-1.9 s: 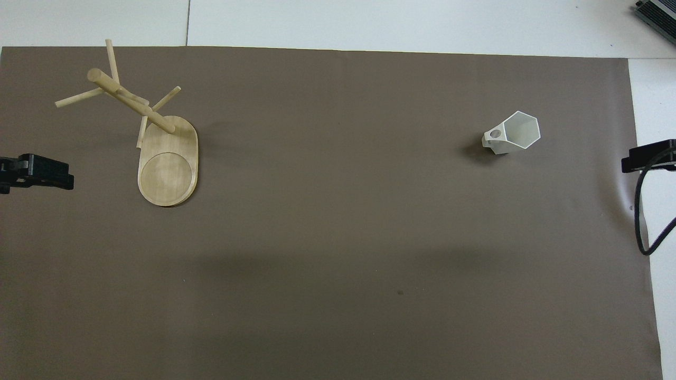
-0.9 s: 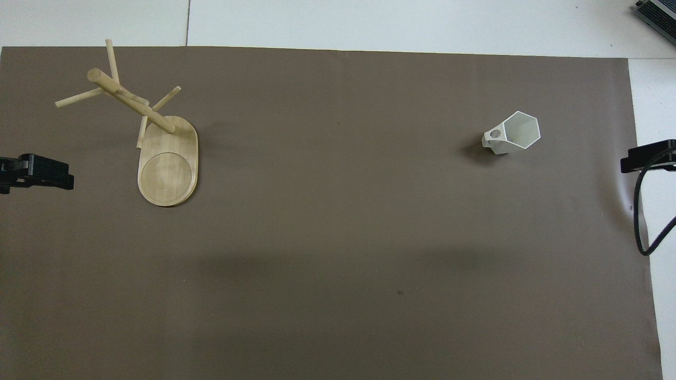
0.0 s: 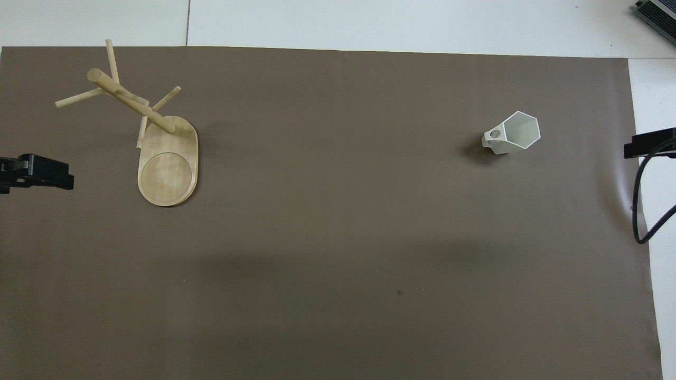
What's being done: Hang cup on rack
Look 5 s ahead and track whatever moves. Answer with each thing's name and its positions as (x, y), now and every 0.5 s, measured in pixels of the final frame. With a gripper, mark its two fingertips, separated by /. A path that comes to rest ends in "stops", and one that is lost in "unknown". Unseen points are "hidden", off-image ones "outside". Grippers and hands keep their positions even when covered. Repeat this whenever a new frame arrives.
robot's left gripper: (64, 182)/(1, 187) (64, 182)/(1, 187) (64, 182)/(1, 187) (64, 182)/(1, 187) (64, 182)/(1, 187) (64, 182)/(1, 187) (64, 182)/(1, 187) (64, 182)/(1, 187) (66, 182)/(4, 186) (68, 183)/(6, 187) (78, 200)/(18, 204)
robot's right gripper: outside/(630, 150) outside/(629, 142) (669, 136)/(613, 134) (629, 143)/(579, 142) (595, 135)/(551, 134) (579, 129)/(537, 128) (568, 128)/(529, 127) (557, 130)/(520, 127) (553, 128)/(516, 126) (542, 128)/(518, 127) (533, 128)/(522, 127)

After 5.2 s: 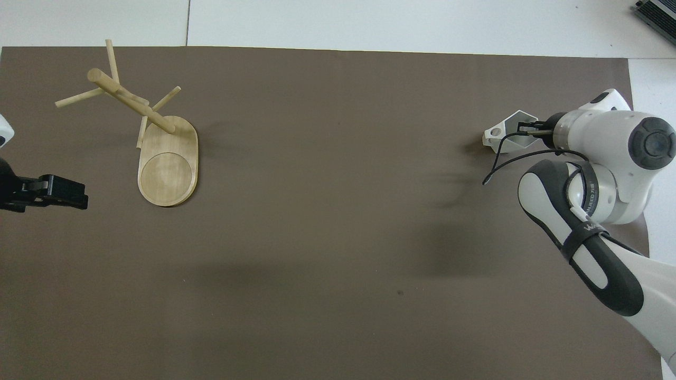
white hexagonal cup: (513, 132) (511, 129) (508, 127) (509, 129) (525, 139) (549, 153) (548, 159) (493, 156) (430, 157) (378, 148) (332, 130)
robot's left gripper: (78, 202)/(17, 206) (78, 203)/(17, 207) (76, 203)/(15, 207) (78, 203)/(17, 208) (96, 206)/(38, 221) (124, 217)/(76, 253) (166, 212)/(141, 265) (199, 195)/(189, 253) (237, 183)/(233, 239) (260, 170)/(259, 223) (262, 152)/(264, 206)
robot's right gripper: (530, 127)/(522, 127) (527, 126)/(525, 126) (526, 124)/(524, 124) (525, 121)/(523, 121) (546, 132)/(543, 132) (574, 150)/(571, 150) (589, 159)/(586, 158) (524, 155)/(522, 154) (451, 160)/(449, 159) (404, 150)/(401, 149) (359, 129)/(356, 128)

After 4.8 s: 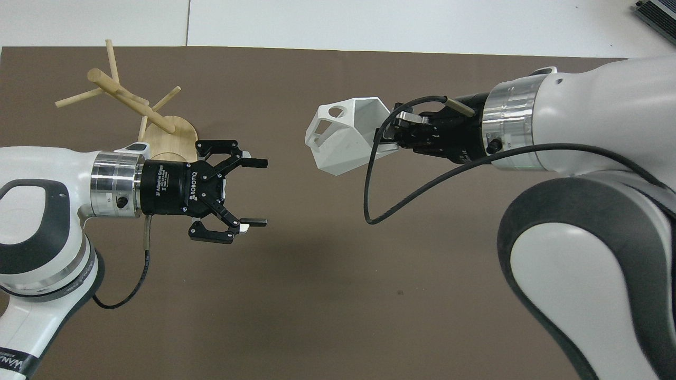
white hexagonal cup: (351, 135) (311, 125) (284, 139) (268, 149) (268, 153) (262, 157) (253, 157) (238, 158) (239, 144) (231, 130) (222, 121)
robot's left gripper: (264, 165)/(264, 219) (256, 138)/(262, 191) (254, 125)/(261, 179) (262, 133)/(265, 189) (260, 146)/(259, 197) (256, 152)/(255, 193) (248, 152)/(246, 193) (234, 156)/(232, 195) (221, 145)/(225, 180) (213, 136)/(226, 163) (200, 128)/(218, 148)
robot's right gripper: (379, 136)/(376, 135) (344, 130)/(341, 129) (313, 146)/(311, 144) (300, 154)/(297, 152) (300, 157)/(297, 156) (295, 162)/(293, 160) (307, 165)/(289, 155) (326, 172)/(284, 148) (347, 160)/(306, 136) (413, 144)/(372, 139) (489, 134)/(447, 142)

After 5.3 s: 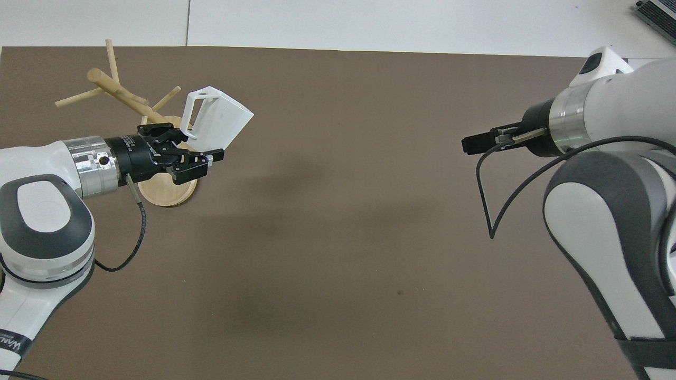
white hexagonal cup: (217, 119) (194, 121) (176, 118) (165, 116) (153, 117) (160, 116) (150, 101) stops
robot's left gripper: (199, 134)/(218, 152) (178, 137)/(199, 155) (161, 135)/(185, 149) (151, 134)/(176, 145) (142, 137)/(168, 144) (141, 137)/(168, 142) (136, 137)/(173, 145) (127, 133)/(166, 141) (139, 148)/(173, 173) (102, 144)/(127, 186) (82, 147)/(73, 197)
robot's right gripper: (510, 135)/(466, 145) (565, 139)/(517, 149) (609, 152)/(558, 159) (640, 160)/(586, 164) (661, 164)/(604, 163) (668, 165)/(612, 163) stops

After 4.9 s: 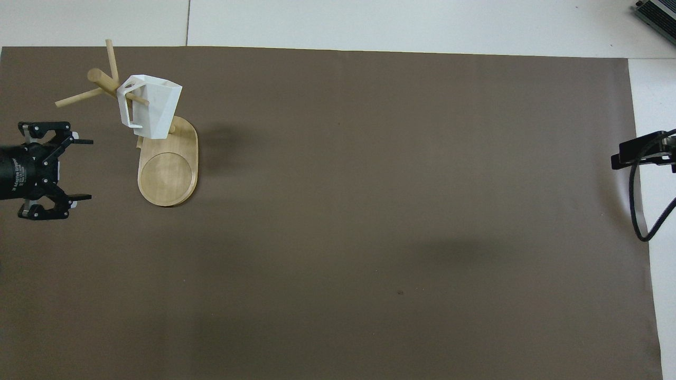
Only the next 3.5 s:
robot's left gripper: (83, 143)/(84, 193) (82, 164)/(45, 199) (61, 186)/(8, 196) (69, 185)/(14, 190) (75, 176)/(15, 177) (82, 179)/(21, 178) (80, 179)/(19, 179) (91, 180)/(32, 178)

